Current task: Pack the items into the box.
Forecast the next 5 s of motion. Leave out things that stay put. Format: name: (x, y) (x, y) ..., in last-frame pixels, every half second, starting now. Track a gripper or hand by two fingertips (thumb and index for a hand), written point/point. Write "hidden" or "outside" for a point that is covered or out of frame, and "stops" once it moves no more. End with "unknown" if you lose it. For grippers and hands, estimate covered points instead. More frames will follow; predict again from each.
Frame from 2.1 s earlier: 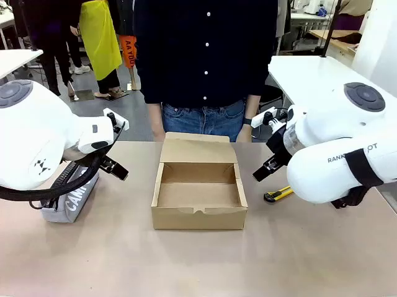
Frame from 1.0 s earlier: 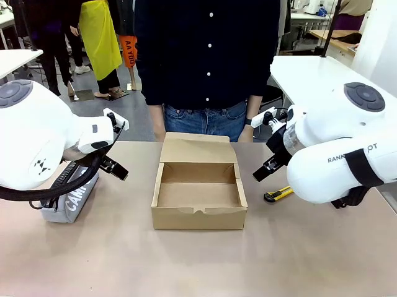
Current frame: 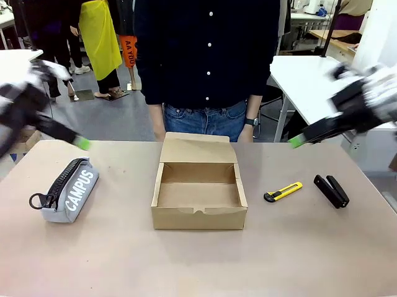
hand on the right: (238, 147)/(242, 153) (260, 144)/(270, 153) (282, 142)/(298, 153) (300, 141)/(320, 154) (301, 142)/(321, 156) (302, 143)/(321, 157) (301, 144)/(321, 158) (300, 144)/(319, 159) stops
robot's left gripper: (88, 147)/(73, 139) outside outside outside stops
robot's right gripper: (312, 142)/(293, 143) outside outside outside outside outside outside (379, 159)/(362, 159) (355, 175)/(332, 177) (347, 191)/(322, 191) (349, 193)/(323, 194)

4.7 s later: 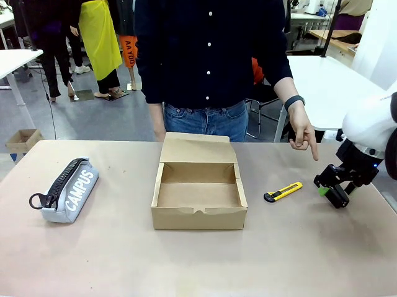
black stapler: (332, 191) (332, 191) (332, 191) (332, 191) (333, 191) (333, 191) (345, 187) (372, 179) (376, 178) (312, 148) (232, 144)
hand on the left: (166, 144)/(162, 151) (166, 145)/(162, 152) (166, 145)/(162, 152) (167, 145)/(163, 152) (170, 145)/(166, 152) (174, 144)/(170, 151) (173, 143)/(170, 150) (164, 143)/(159, 150) (158, 143)/(154, 151) (156, 143)/(152, 150) (160, 142)/(156, 150)
hand on the right: (298, 145)/(317, 160) (298, 146)/(317, 161) (297, 147)/(316, 162) (298, 148)/(317, 163) (299, 148)/(318, 164) (300, 148)/(317, 164) (274, 138)/(285, 150) (239, 139)/(242, 145) (236, 145)/(240, 152) (231, 146)/(234, 153) (232, 146)/(236, 153)
robot's right gripper: (347, 193)/(322, 193) (351, 191)/(325, 192) (354, 188)/(327, 190) (351, 188)/(325, 190) (344, 190)/(325, 192) (340, 191)/(328, 192) (344, 190)/(333, 190) (381, 179)/(372, 181) (383, 178)/(375, 180) (332, 145)/(324, 151) (229, 127)/(224, 136)

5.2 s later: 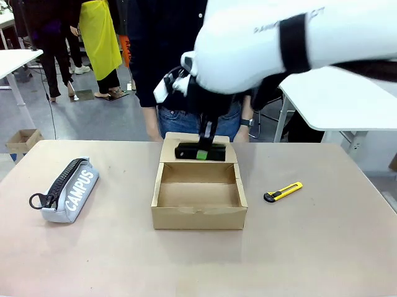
black stapler: (200, 152) (193, 184) (197, 191) (199, 198) (197, 204) stops
hand on the left: (163, 142)/(159, 150) (167, 142)/(164, 149) (170, 142)/(166, 149) (172, 142)/(168, 149) (172, 142)/(168, 149) (172, 142)/(168, 149) (172, 142)/(168, 149) (178, 133)/(175, 141) (173, 109)/(172, 116) (124, 103)/(114, 109) (124, 130)/(96, 137)
hand on the right: (234, 146)/(238, 153) (239, 146)/(243, 153) stops
robot's right gripper: (206, 143)/(203, 153) (194, 176)/(193, 187) (200, 187)/(199, 198) (202, 181)/(200, 198) (205, 171)/(202, 196) (220, 160)/(215, 183) (317, 147)/(312, 154) outside outside outside outside

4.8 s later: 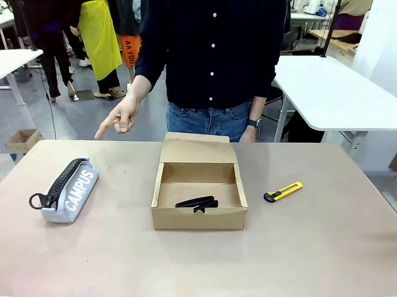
robot's left gripper: outside outside outside outside (34, 164)/(19, 141) (36, 164)/(21, 142) (51, 170)/(38, 155) (62, 152)/(42, 145) (63, 155)/(41, 148) (68, 161)/(44, 154) (73, 178)/(46, 173)

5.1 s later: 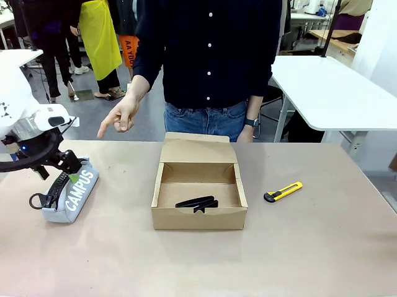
grey CAMPUS pencil case: (69, 191) (69, 191) (69, 191) (66, 190) (54, 185) (37, 148) (43, 137) (52, 134) (84, 127) (179, 121) (200, 150)
hand on the left: (123, 131)/(98, 138) (122, 131)/(98, 139) (121, 131)/(97, 140) (122, 131)/(99, 140) (149, 127)/(147, 133) (163, 138)/(160, 145) (162, 142)/(158, 149) (160, 143)/(156, 150) (161, 143)/(157, 150) (172, 142)/(168, 149) (174, 142)/(170, 149)
hand on the right: (237, 145)/(241, 153) (235, 145)/(239, 153) (234, 145)/(237, 153) (231, 145)/(235, 153) (229, 145)/(233, 153) (229, 145)/(234, 152) (232, 145)/(236, 153) (234, 145)/(238, 153) (234, 145)/(238, 153) (246, 145)/(249, 153) (247, 145)/(251, 153)
robot's left gripper: (74, 180)/(47, 176) (75, 190)/(48, 187) (72, 188)/(58, 187) (65, 188)/(62, 187) (60, 186)/(57, 185) (29, 146)/(27, 144) (60, 135)/(61, 132) (50, 132)/(50, 129) (79, 124)/(78, 122) (180, 117)/(180, 114) (211, 149)/(211, 147)

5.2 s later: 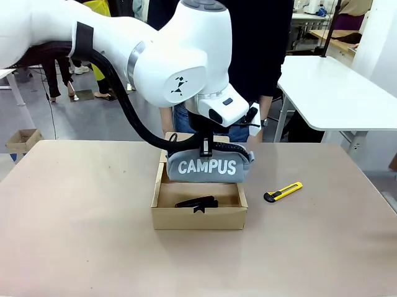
grey CAMPUS pencil case: (208, 161) (212, 157) (200, 174) (204, 186) (203, 187) (200, 189) stops
robot's left gripper: (207, 159)/(208, 157) (210, 155)/(210, 153) (198, 169)/(198, 167) (202, 184)/(202, 182) (201, 186)/(202, 177) (200, 185)/(201, 170) (194, 182)/(196, 159) (181, 168)/(178, 146) (181, 168)/(178, 146) (180, 164)/(176, 145) (161, 161)/(162, 144)

